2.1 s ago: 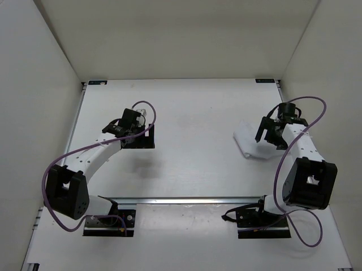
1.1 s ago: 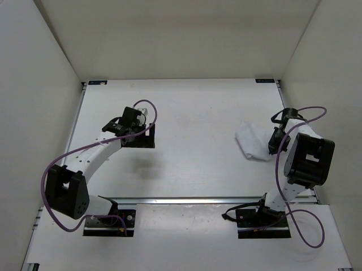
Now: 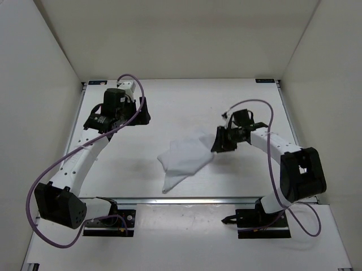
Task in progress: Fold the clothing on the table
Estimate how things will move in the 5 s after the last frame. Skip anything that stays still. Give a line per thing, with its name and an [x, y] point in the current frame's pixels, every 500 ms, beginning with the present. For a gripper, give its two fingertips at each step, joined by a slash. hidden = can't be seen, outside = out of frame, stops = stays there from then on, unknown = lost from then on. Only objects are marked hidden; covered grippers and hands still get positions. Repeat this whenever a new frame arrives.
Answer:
white cloth: [186, 158] [187, 161] [187, 161] [188, 161] [185, 146] [178, 113] [178, 126] [180, 157] [180, 161] stops
robot's left gripper: [131, 116]/[151, 116] [151, 143]/[168, 144] [162, 149]/[177, 149] [170, 150]/[178, 150] [178, 140]/[178, 140] [187, 86]/[187, 86] [188, 165]/[189, 166] [148, 131]/[165, 136] [129, 148]/[147, 146] [127, 150]/[145, 148] [127, 150]/[144, 148]
robot's right gripper: [212, 151]/[216, 151] [220, 138]/[231, 141] [213, 139]/[223, 141] [219, 139]/[229, 141] [220, 139]/[230, 141] [226, 134]/[236, 137] [226, 140]/[237, 143] [196, 128]/[207, 127] [163, 144]/[174, 137] [169, 140]/[175, 136] [173, 137]/[174, 137]

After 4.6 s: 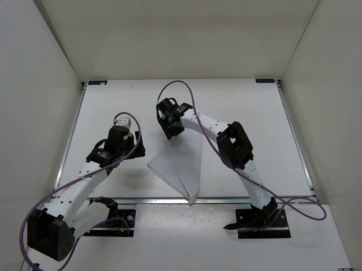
white cloth: [180, 161] [180, 161] [180, 161] [181, 160] [185, 158] [189, 158] [189, 157] [190, 156] [194, 140] [193, 116] [184, 113]
robot's left gripper: [127, 150]/[145, 148] [127, 150]/[144, 148] [129, 157]/[144, 155] [129, 157]/[145, 155] [141, 143]/[157, 143] [179, 118]/[192, 122] [196, 121]/[207, 124] [202, 120]/[202, 120] [178, 109]/[178, 109] [168, 80]/[168, 80] [163, 107]/[164, 107]
robot's right gripper: [171, 138]/[175, 136] [171, 137]/[174, 136] [164, 141]/[171, 137] [170, 139]/[170, 139] [192, 124]/[192, 124] [224, 154]/[224, 154] [228, 150]/[228, 150] [228, 146]/[228, 146] [228, 117]/[228, 117] [218, 70]/[218, 70] [217, 120]/[217, 120]

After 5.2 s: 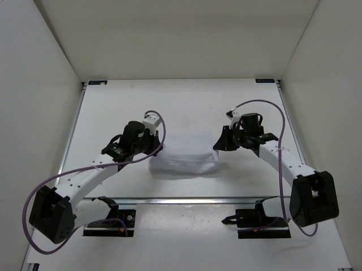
white cloth: [185, 154] [179, 160] [179, 162] [179, 162] [179, 162] [179, 162] [186, 155] [187, 149] [185, 151] [184, 153] [180, 152]
robot's left gripper: [162, 145]/[162, 145] [149, 144]/[149, 144] [141, 145]/[151, 145] [141, 135]/[154, 135] [145, 158]/[154, 158] [145, 164]/[153, 163] [154, 166]/[156, 165] [170, 155]/[171, 155] [172, 154]/[174, 153] [170, 154]/[172, 153] [161, 149]/[165, 147]
robot's right gripper: [214, 147]/[214, 147] [204, 140]/[204, 140] [206, 132]/[214, 133] [205, 152]/[214, 150] [207, 158]/[216, 157] [208, 156]/[209, 156] [210, 147]/[210, 147] [192, 131]/[192, 131] [176, 146]/[176, 146] [173, 144]/[180, 143] [180, 147]/[180, 147]

